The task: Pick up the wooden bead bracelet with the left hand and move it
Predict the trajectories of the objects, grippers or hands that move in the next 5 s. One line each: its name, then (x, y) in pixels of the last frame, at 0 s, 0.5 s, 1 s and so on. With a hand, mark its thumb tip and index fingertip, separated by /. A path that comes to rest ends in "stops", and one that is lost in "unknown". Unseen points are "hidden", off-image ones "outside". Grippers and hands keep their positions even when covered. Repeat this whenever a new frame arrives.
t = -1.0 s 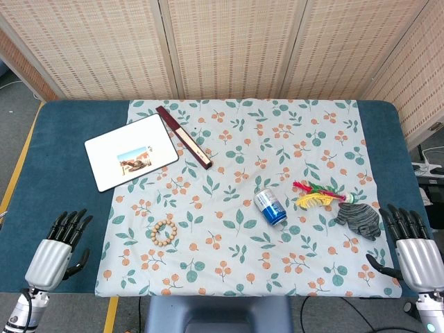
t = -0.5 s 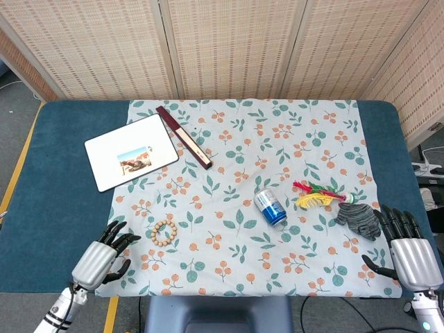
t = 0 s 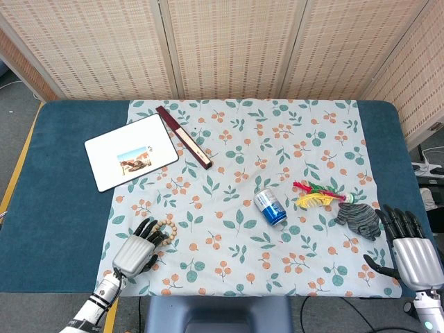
wooden bead bracelet: (164, 232) (162, 231) (159, 228) (145, 216) (117, 192) (99, 178) (105, 161) (106, 173) (116, 188) (119, 187) (126, 186)
left robot hand: (157, 256)/(167, 237) (155, 250)/(162, 236) (155, 243)/(161, 231) (144, 225)/(148, 215) (119, 195)/(119, 185) (102, 185)/(100, 173) (98, 157)/(118, 168) (99, 159)/(121, 181) (113, 176)/(125, 198) (116, 181)/(129, 200) (124, 182)/(138, 197)

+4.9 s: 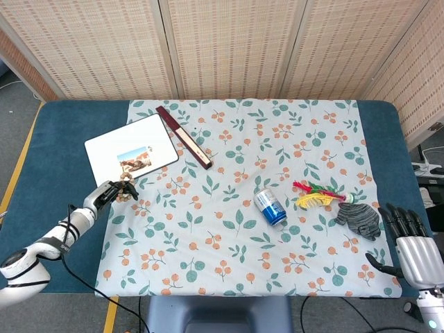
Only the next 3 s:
wooden bead bracelet: (126, 187) (128, 181) (131, 179) (134, 186) (136, 193) (142, 203) (157, 219)
left robot hand: (123, 183)/(137, 198) (127, 178)/(144, 191) (128, 174)/(146, 188) (127, 176)/(143, 193) (132, 184)/(143, 199) (138, 203)/(149, 212) (152, 231)/(162, 220)

